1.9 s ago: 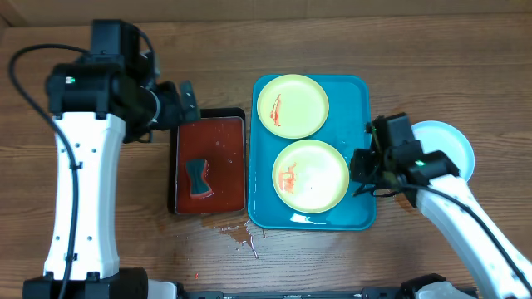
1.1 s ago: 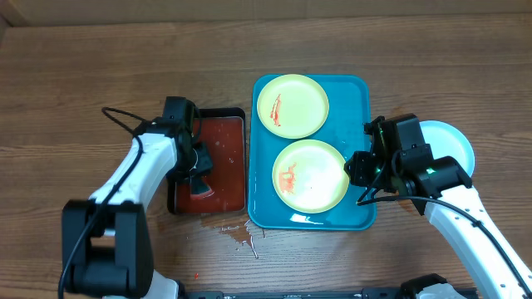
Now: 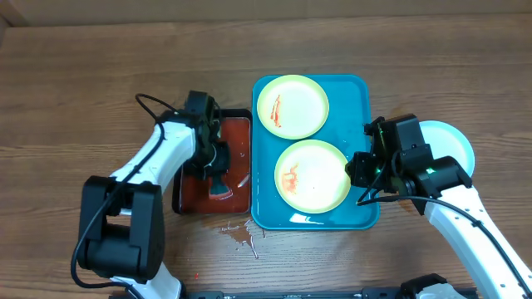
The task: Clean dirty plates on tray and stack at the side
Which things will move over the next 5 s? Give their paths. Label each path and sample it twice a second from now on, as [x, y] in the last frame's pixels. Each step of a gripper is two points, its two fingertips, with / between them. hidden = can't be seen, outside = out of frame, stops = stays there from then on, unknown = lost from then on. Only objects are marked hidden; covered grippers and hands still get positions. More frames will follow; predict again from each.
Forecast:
green and orange sponge: [218, 181] [217, 169] [220, 156] [227, 142] [245, 129] [275, 163] [293, 173] [299, 170] [287, 184] [280, 165] [305, 169]
yellow plate: [313, 176] [313, 176] [311, 176] [306, 175] [304, 175] [304, 175] [304, 175] stops
left gripper: [210, 178]/[224, 176] [210, 165]/[224, 163] [212, 152]/[226, 150] [219, 138]/[233, 137] [238, 127]/[252, 125] [269, 160]/[282, 159] [287, 168]/[300, 169] [293, 165]/[306, 167] [280, 178]/[293, 179] [275, 159]/[288, 161] [299, 164]/[312, 165]
right gripper: [346, 166]/[348, 173] [353, 166]/[356, 173] [352, 166]/[355, 174] [340, 167]/[342, 175] [335, 168]/[337, 175] stops

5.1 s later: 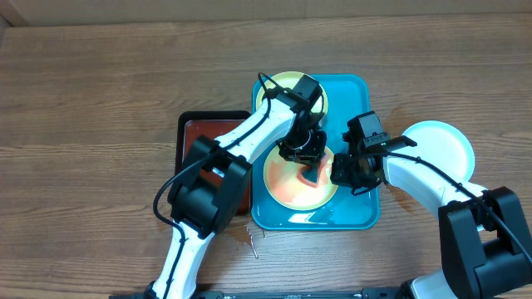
green and orange sponge: [311, 172] [296, 186] [280, 181] [282, 165] [304, 171] [301, 186] [274, 174] [253, 153] [231, 165] [214, 174] [214, 174]
yellow plate: [300, 174] [300, 174] [300, 174] [300, 174] [300, 174] [300, 174] [300, 174] [301, 173] [305, 171] [297, 162] [251, 143]
left gripper: [305, 166]/[318, 167] [290, 179]/[302, 180] [273, 174]/[287, 175] [275, 158]/[289, 159] [298, 164]/[311, 165] [294, 178]/[308, 179] [267, 168]/[281, 168] [245, 146]/[259, 146] [221, 154]/[236, 152] [197, 143]/[211, 149] [177, 90]/[186, 126]
right gripper: [332, 169]/[333, 177] [332, 169]/[333, 177] [332, 169]/[333, 177] [332, 169]/[333, 177] [332, 169]/[333, 177] [332, 169]/[333, 177] [332, 169]/[333, 177] [332, 168]/[334, 176] [335, 162]/[338, 169] [326, 153]/[330, 159] [275, 136]/[281, 140]

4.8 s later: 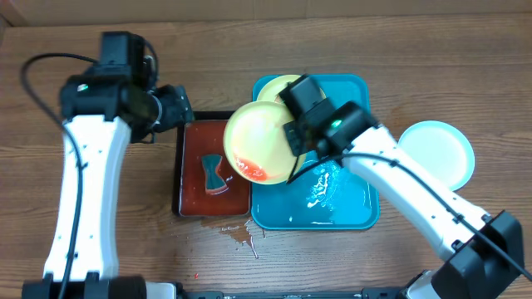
yellow plate: [264, 143] [230, 144] [223, 135] [222, 134] [221, 128] [222, 117] stops
right gripper: [293, 140]/[298, 145] [249, 130]/[255, 132] [239, 130]/[245, 127] [236, 132]/[244, 129] [235, 130]/[243, 126] [235, 121]/[243, 117] [234, 117]/[241, 113] stops

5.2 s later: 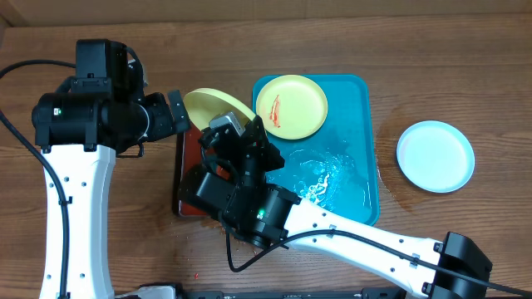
yellow plate: [220, 115] [219, 115] [304, 125] [388, 136] [437, 157] stops
yellow plate: [292, 106] [292, 106] [292, 106] [292, 106] [292, 106] [292, 106] [292, 106] [293, 115] [307, 129] [316, 145] [314, 163]
left gripper: [174, 92]/[183, 129] [174, 92]/[183, 129] [174, 92]/[183, 129] [174, 92]/[183, 129] [174, 92]/[183, 129] [174, 92]/[183, 129] [174, 92]/[183, 129] [174, 92]/[183, 129] [174, 92]/[183, 129] [186, 98]/[193, 134] [205, 109]/[209, 143]
right gripper: [231, 120]/[239, 115] [232, 117]/[239, 113] [321, 131]/[327, 131] [411, 145]/[415, 148] [463, 164]/[465, 170] [416, 138]/[424, 154] [328, 106]/[332, 117] [317, 109]/[320, 116] [335, 121]/[337, 127] [345, 141]/[348, 148] [343, 167]/[346, 174]

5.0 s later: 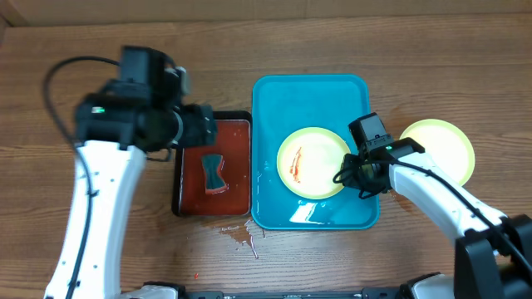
green and orange sponge: [214, 174] [214, 174] [214, 176] [211, 159] [206, 156] [213, 155] [221, 154] [237, 148] [287, 155] [284, 168] [304, 164]
yellow plate: [314, 163] [314, 163] [314, 163] [314, 163] [317, 164] [313, 166] [308, 169] stops
left gripper: [205, 109]/[209, 143] [205, 172]/[221, 169] [207, 175]/[220, 174] [204, 155]/[218, 154] [199, 153]/[213, 151] [206, 152]/[220, 151] [214, 151]/[228, 150] [231, 145]/[244, 145] [280, 153]/[294, 153] [277, 164]/[290, 165] [298, 160]/[311, 161]
right gripper: [343, 167]/[346, 174] [347, 163]/[348, 172] [356, 163]/[357, 172] [361, 159]/[362, 168] [347, 163]/[349, 170] [343, 163]/[344, 171] [338, 163]/[340, 171] stops

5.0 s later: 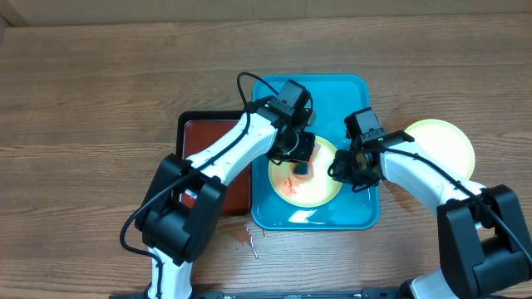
green and orange sponge: [304, 164] [288, 183] [277, 155] [277, 161] [277, 167] [280, 170] [292, 176] [295, 183] [279, 164] [300, 175] [310, 189]
left gripper: [298, 160]/[311, 161] [278, 176]/[292, 177] [270, 151]/[283, 153] [270, 156]/[283, 158] [270, 161]/[283, 163] [273, 165]/[287, 167] [285, 171]/[298, 172] [288, 178]/[301, 179] [273, 159]/[287, 161] [293, 170]/[306, 169] [303, 183]/[316, 180]

